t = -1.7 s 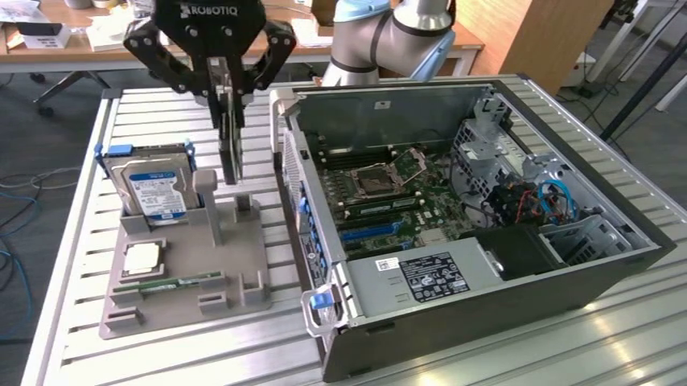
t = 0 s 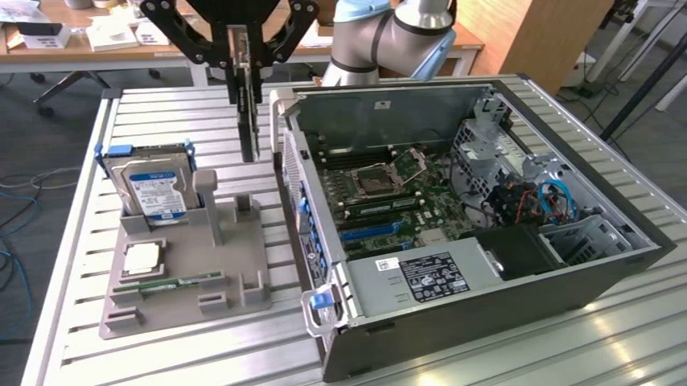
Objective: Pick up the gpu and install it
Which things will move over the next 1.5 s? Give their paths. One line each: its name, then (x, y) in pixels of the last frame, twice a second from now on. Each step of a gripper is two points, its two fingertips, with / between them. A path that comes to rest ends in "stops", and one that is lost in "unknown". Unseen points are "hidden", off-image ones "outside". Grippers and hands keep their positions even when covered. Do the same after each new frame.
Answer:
graphics card: (246, 95) (254, 95) (259, 94) (261, 94)
gripper: (251, 97)/(233, 98) (254, 97)/(236, 97) (264, 96)/(247, 97) (264, 96)/(247, 97)

